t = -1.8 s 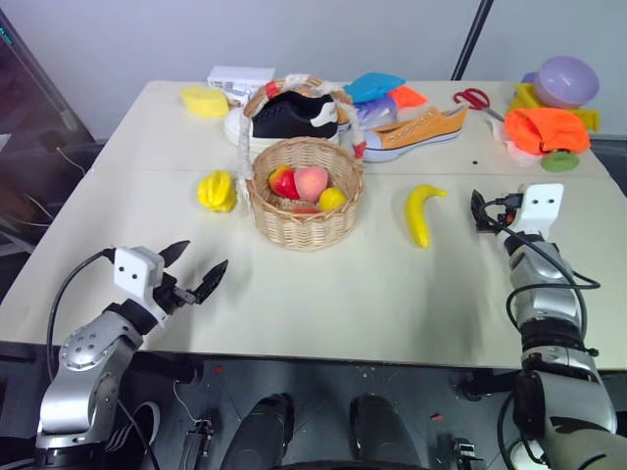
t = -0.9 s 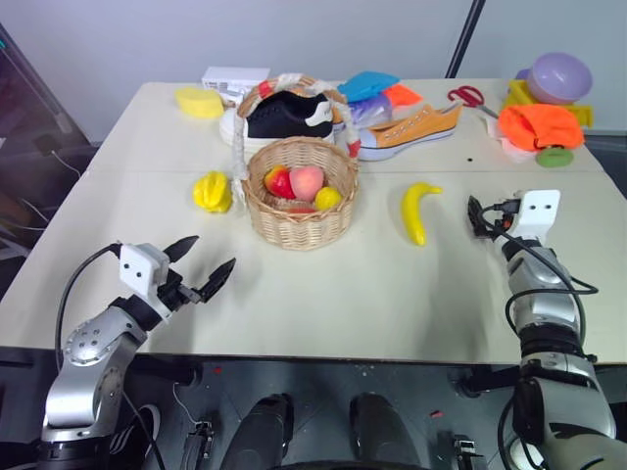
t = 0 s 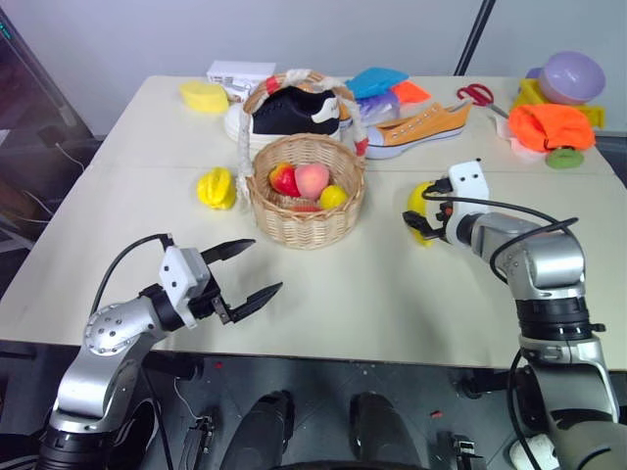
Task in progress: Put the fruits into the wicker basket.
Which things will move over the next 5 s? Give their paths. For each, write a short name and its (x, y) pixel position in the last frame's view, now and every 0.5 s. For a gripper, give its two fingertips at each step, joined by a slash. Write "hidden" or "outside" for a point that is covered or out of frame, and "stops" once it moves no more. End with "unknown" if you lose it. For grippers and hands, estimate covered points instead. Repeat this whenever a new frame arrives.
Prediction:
yellow banana: (417, 211) (417, 211) (421, 206) (429, 194) (350, 172) (296, 156) (298, 174) (297, 188) stops
yellow starfruit: (216, 190) (216, 190) (216, 190) (216, 190) (216, 190) (216, 190) (216, 190) (216, 190) (216, 190) (221, 180) (225, 178)
left gripper: (256, 240)/(283, 282) (252, 239)/(280, 280) (253, 239)/(282, 280) (242, 240)/(271, 278) (232, 237)/(264, 272) (233, 231)/(266, 265) (198, 207)/(237, 229) (168, 179)/(215, 187) (180, 168)/(224, 172) (199, 181)/(236, 193) (202, 178)/(240, 189)
right gripper: (403, 213)/(449, 192) (397, 221)/(445, 207) (411, 224)/(435, 216) (425, 221)/(447, 209) (351, 201)/(371, 186) (293, 179)/(314, 161) (324, 224)/(346, 190) (336, 251)/(359, 204) (329, 246)/(353, 201) (328, 246)/(352, 201) (323, 247)/(347, 202)

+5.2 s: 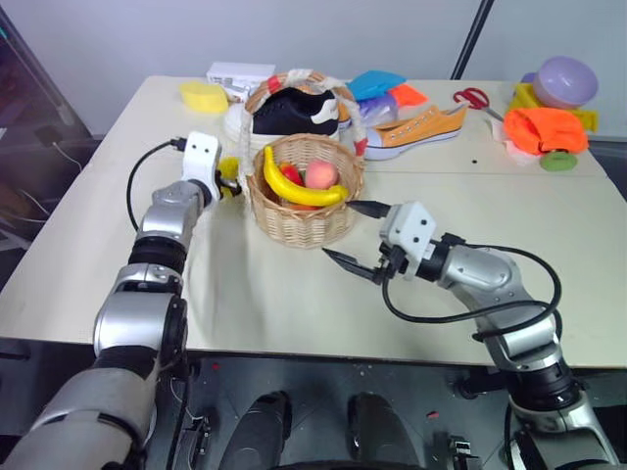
yellow banana: (297, 188) (297, 188) (297, 188) (297, 188) (296, 188) (296, 189) (295, 189) (321, 186) (353, 182) (408, 170) (493, 192)
yellow starfruit: (226, 177) (228, 179) (226, 181) (211, 192) (247, 183) (272, 184) (298, 185) (324, 182) (357, 178) (413, 164) (499, 185)
wicker basket: (304, 181) (304, 181) (304, 181) (304, 181) (304, 181) (304, 181) (304, 181) (331, 179) (364, 176) (423, 162) (507, 187)
pink peach: (320, 176) (320, 176) (320, 176) (320, 176) (320, 176) (320, 176) (320, 176) (347, 175) (380, 173) (438, 163) (529, 192)
red and yellow mango: (289, 179) (289, 179) (289, 179) (289, 179) (289, 179) (289, 179) (289, 179) (314, 177) (346, 174) (401, 162) hidden
yellow lemon: (332, 199) (332, 199) (332, 199) (332, 199) (332, 199) (332, 199) (332, 199) (358, 197) (391, 195) (448, 188) hidden
left gripper: (204, 176)/(241, 187) (210, 183)/(243, 194) (211, 183)/(237, 193) (193, 187)/(225, 204) (209, 184)/(244, 204) (206, 194)/(241, 216) (203, 204)/(239, 229) (189, 207)/(226, 234) (199, 205)/(235, 233) (229, 200)/(261, 234) (278, 205)/(298, 245)
right gripper: (321, 248)/(345, 203) (320, 246)/(344, 201) (320, 247)/(344, 200) (346, 234)/(374, 191) (350, 215)/(381, 176) (348, 191)/(383, 159) (346, 166)/(386, 141) (378, 157)/(407, 138) (422, 150)/(440, 136) (494, 135)/(506, 125) outside

